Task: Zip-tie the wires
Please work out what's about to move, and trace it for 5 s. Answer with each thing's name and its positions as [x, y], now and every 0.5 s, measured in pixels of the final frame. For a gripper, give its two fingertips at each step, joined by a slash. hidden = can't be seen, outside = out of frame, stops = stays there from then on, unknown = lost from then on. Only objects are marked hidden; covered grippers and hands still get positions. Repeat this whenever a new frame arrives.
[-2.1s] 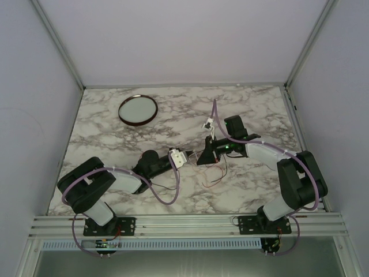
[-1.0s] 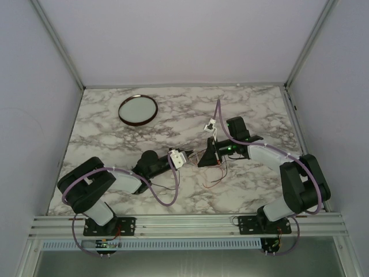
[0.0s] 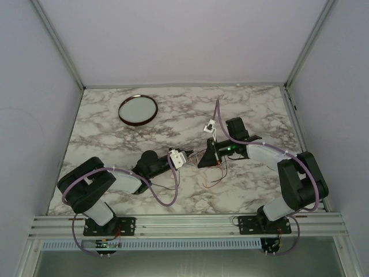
robot's right gripper: [198, 166]/[198, 166] [197, 165]/[197, 165] [197, 165]/[197, 164] [197, 163]/[197, 163] [197, 163]/[197, 163] [197, 163]/[197, 163] [196, 161]/[196, 161] [196, 158]/[196, 158] stops

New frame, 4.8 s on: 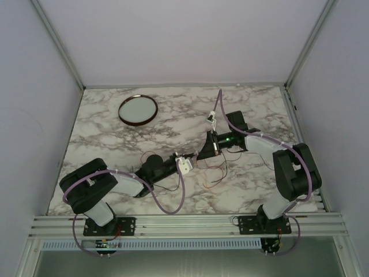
robot's left gripper: [195, 154]/[195, 154] [196, 156]/[196, 156] [195, 155]/[195, 156] [194, 154]/[196, 158] [183, 134]/[191, 141] [188, 141]/[194, 145] [196, 143]/[200, 145] [199, 143]/[201, 144] stops

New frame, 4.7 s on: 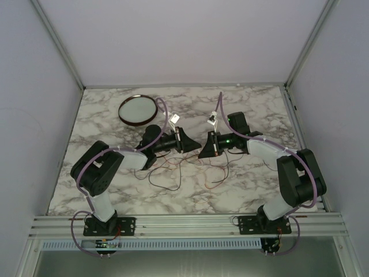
white zip tie: [199, 152] [198, 151] [197, 149] [195, 147] stops
robot's left gripper: [200, 145]/[201, 145] [201, 145]/[201, 145] [199, 143]/[199, 143] [196, 140]/[196, 140] [196, 140]/[196, 140] stops
robot's right gripper: [198, 156]/[198, 156] [199, 156]/[199, 156] [200, 149]/[202, 148] [198, 144]/[202, 142] [193, 142]/[198, 140] [194, 145]/[198, 143] [193, 143]/[197, 141] [193, 147]/[197, 145] [193, 145]/[197, 143] [193, 143]/[196, 141] [194, 142]/[195, 142]

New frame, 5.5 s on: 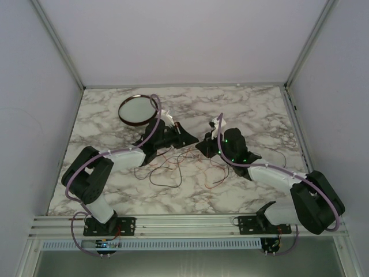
robot's left gripper: [198, 139]/[198, 139] [193, 125]/[193, 125] [189, 133]/[192, 131] [197, 144]/[200, 143] [197, 147]/[199, 146] [197, 145]/[197, 145] [193, 134]/[193, 134] [186, 139]/[192, 136] [195, 146]/[199, 144] [197, 146]/[197, 146] [194, 131]/[194, 131]
robot's right gripper: [195, 146]/[196, 145] [195, 155]/[196, 155] [196, 155]/[197, 155] [194, 151]/[195, 150] stops

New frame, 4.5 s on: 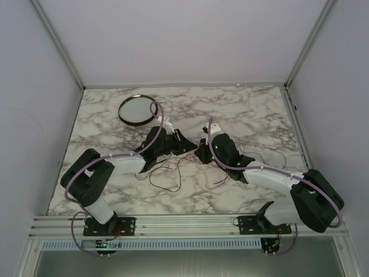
white zip tie: [195, 149] [193, 147] [191, 145] [190, 147] [189, 148] [189, 149] [190, 149] [189, 147] [187, 147] stops
robot's left gripper: [197, 146]/[197, 146] [193, 130]/[193, 130] [187, 126]/[187, 126] [185, 123]/[185, 123] [178, 137]/[185, 132] [189, 146]/[194, 144] [192, 145]/[192, 145] [188, 140]/[188, 140] [188, 140]/[188, 140] [188, 140]/[188, 140] [185, 137]/[185, 137]
robot's right gripper: [195, 152]/[196, 152] [193, 151]/[194, 150] [190, 155]/[191, 155] [188, 155]/[189, 155] [190, 155]/[191, 155] [189, 156]/[190, 155] [190, 152]/[193, 151] [205, 151]/[222, 140] [195, 166]/[202, 147] [186, 160]/[190, 142] [188, 153]/[188, 152]

